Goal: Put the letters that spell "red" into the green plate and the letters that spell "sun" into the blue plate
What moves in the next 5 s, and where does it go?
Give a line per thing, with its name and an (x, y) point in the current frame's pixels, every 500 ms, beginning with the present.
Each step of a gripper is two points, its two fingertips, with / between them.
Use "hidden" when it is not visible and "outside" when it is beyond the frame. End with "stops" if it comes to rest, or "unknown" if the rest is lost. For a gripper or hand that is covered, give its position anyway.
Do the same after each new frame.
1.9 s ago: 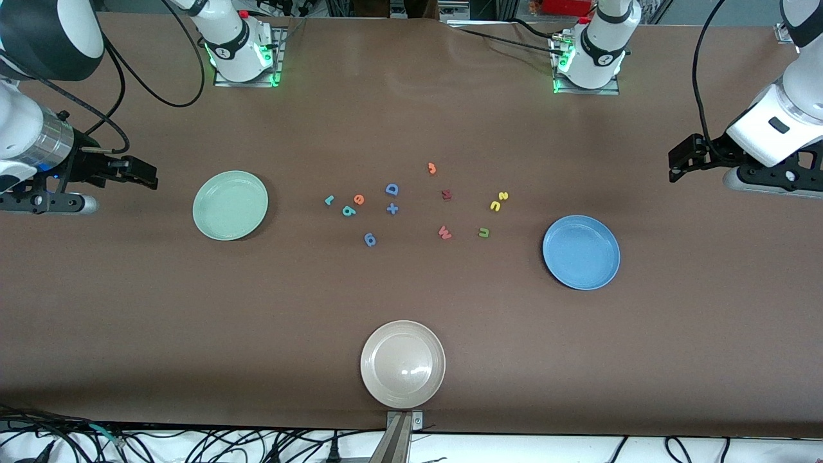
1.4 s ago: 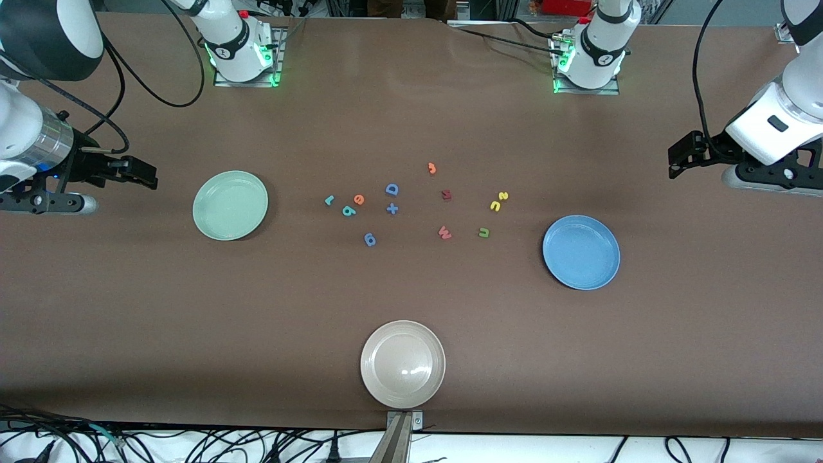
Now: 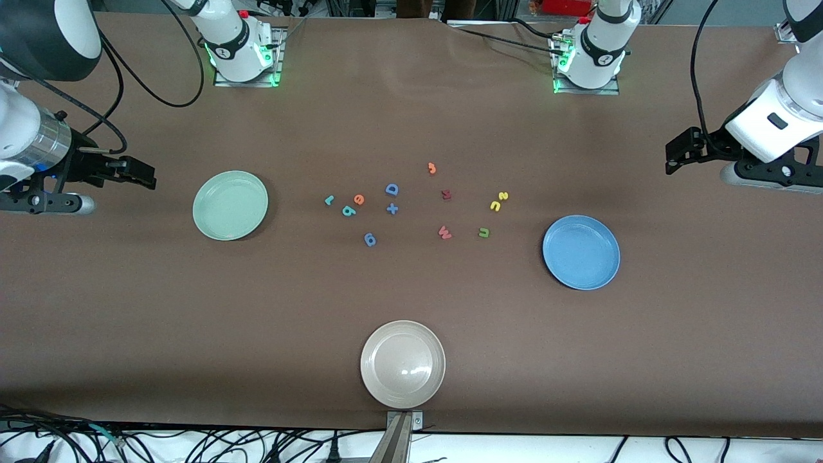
robot's right gripper: (106, 183)/(153, 185) (106, 183)/(153, 185) (106, 183)/(153, 185) (106, 183)/(153, 185) (106, 183)/(153, 185) (106, 183)/(153, 185) (106, 183)/(153, 185) (108, 185)/(154, 187) (107, 181)/(154, 182) (113, 179)/(160, 182) (181, 182)/(223, 190)

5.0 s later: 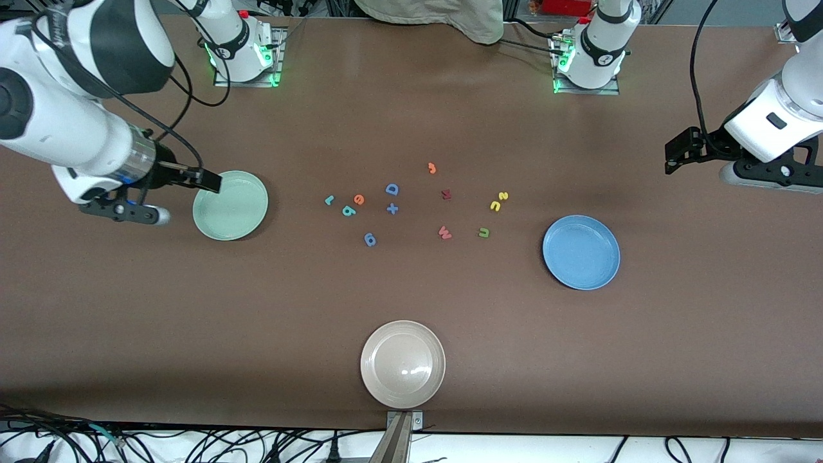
robot's left gripper: (668, 169)/(720, 175) (668, 169)/(720, 175) (668, 169)/(720, 175) (668, 169)/(720, 175) (668, 169)/(720, 175) (668, 169)/(720, 175) (668, 169)/(720, 175) (667, 169)/(719, 175) (664, 170)/(716, 176) (639, 181)/(687, 189) (567, 209)/(607, 216)
robot's right gripper: (176, 181)/(218, 189) (230, 193)/(268, 203) (264, 191)/(297, 203) (293, 186)/(322, 199) (300, 193)/(327, 208) (305, 196)/(331, 211) (313, 198)/(333, 210) (319, 199)/(334, 208) (324, 199)/(335, 207) (328, 202)/(333, 205) (319, 197)/(325, 200)

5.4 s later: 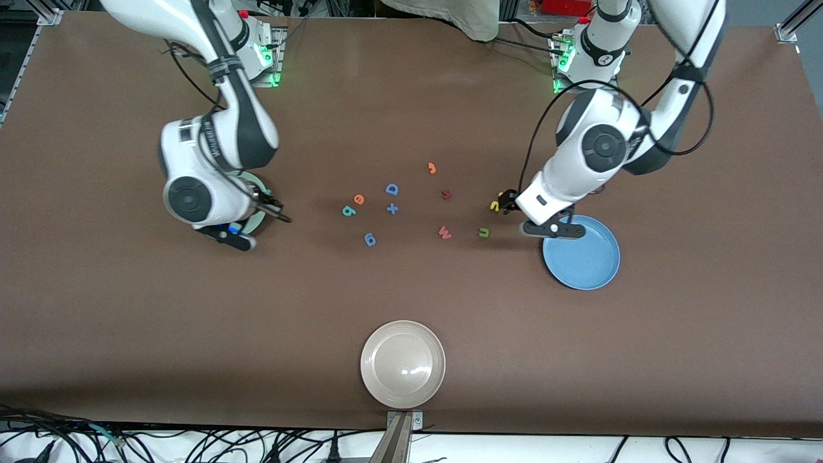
green letter u: (484, 232) hidden hidden hidden hidden hidden hidden hidden hidden hidden (557, 244)
robot's left gripper: (505, 210)/(541, 213) (482, 228)/(516, 230) (472, 226)/(502, 227) (469, 229)/(496, 231) (476, 232)/(486, 233) (499, 234)/(509, 234) (546, 244)/(557, 245) (560, 245)/(570, 246) (559, 246)/(569, 247) (532, 241)/(564, 244) (474, 209)/(507, 210)
robot's right gripper: (261, 197)/(268, 199) (206, 195)/(213, 196) (214, 193)/(220, 194) (210, 192)/(225, 194) (200, 192)/(232, 198) (242, 191)/(274, 205) (303, 197)/(329, 217) (330, 205)/(354, 224) (336, 201)/(359, 217) (343, 206)/(353, 214) (342, 207)/(351, 213)

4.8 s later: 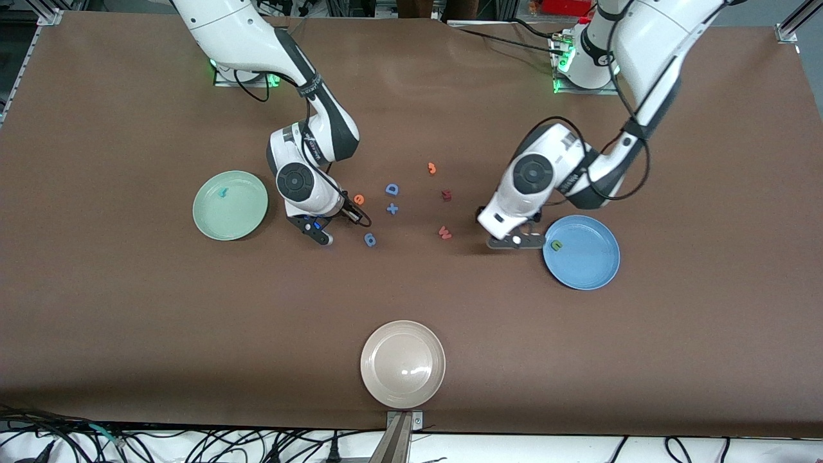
robot's left gripper: (488, 222)/(522, 221) (467, 197)/(498, 200) (476, 201)/(506, 207) (477, 203)/(508, 209) (476, 207)/(506, 213) (479, 201)/(510, 208) (482, 199)/(508, 205) (490, 202)/(500, 204) (496, 203)/(505, 205) (534, 214)/(543, 216) (573, 225)/(584, 229)
robot's right gripper: (344, 207)/(353, 213) (313, 201)/(323, 208) (238, 189)/(250, 194) (232, 192)/(243, 196) (231, 191)/(244, 195) (221, 190)/(252, 199) (261, 188)/(291, 203) (316, 185)/(343, 203) (339, 189)/(365, 205) (343, 188)/(368, 203) (347, 191)/(365, 202)

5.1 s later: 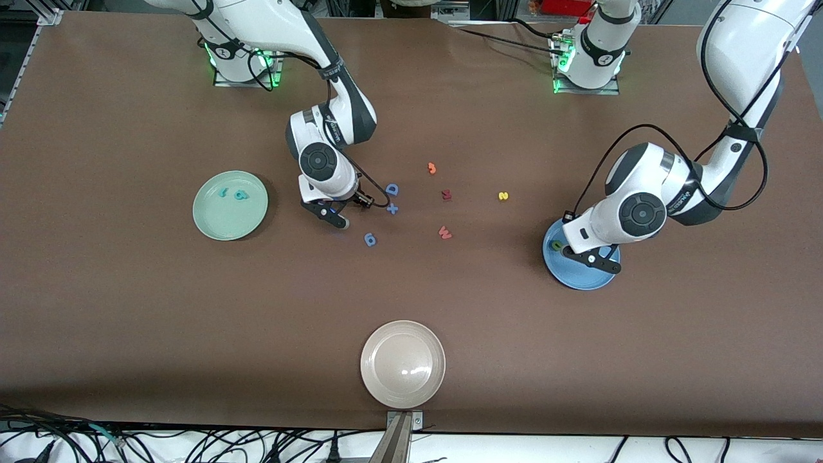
robot's left gripper: (575, 225)/(587, 230) (558, 219)/(591, 231) (505, 203)/(538, 209) (491, 196)/(522, 199) (485, 188)/(515, 190) (486, 194)/(515, 195) (492, 196)/(508, 196) (497, 197)/(507, 197) (515, 203)/(525, 203) (560, 223)/(571, 225) (596, 247)/(606, 250)
robot's right gripper: (347, 192)/(365, 202) (349, 194)/(365, 204) (353, 198)/(362, 203) (316, 199)/(325, 204) (246, 195)/(256, 199) (215, 203)/(225, 205) (220, 208)/(230, 210) (224, 209)/(234, 211) (212, 206)/(240, 212) (191, 197)/(223, 204) (175, 189)/(209, 196)

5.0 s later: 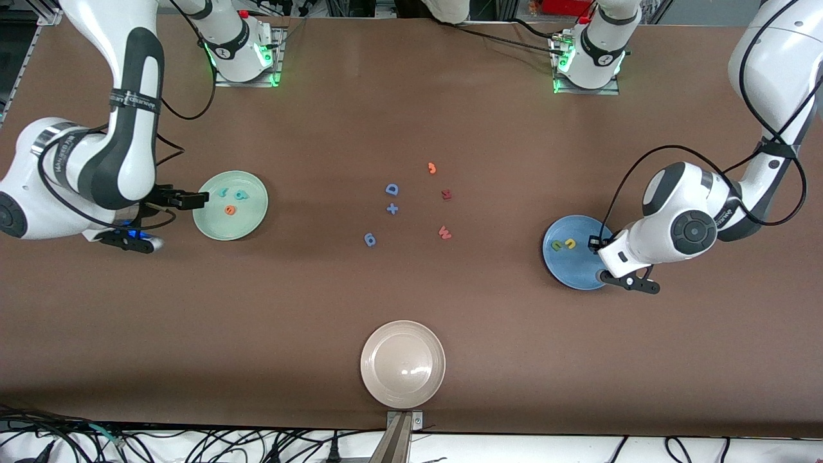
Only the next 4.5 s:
robot's left gripper: (595, 249)/(606, 252) (594, 260)/(609, 265) (585, 246)/(621, 260) (613, 210)/(657, 222) (647, 192)/(699, 201) (684, 175)/(737, 178) (665, 158)/(717, 162) (662, 157)/(713, 162) stops
robot's right gripper: (174, 188)/(207, 195) (164, 182)/(199, 189) (157, 183)/(192, 192) (136, 180)/(173, 185) (118, 170)/(157, 175) (96, 179)/(142, 180) stops

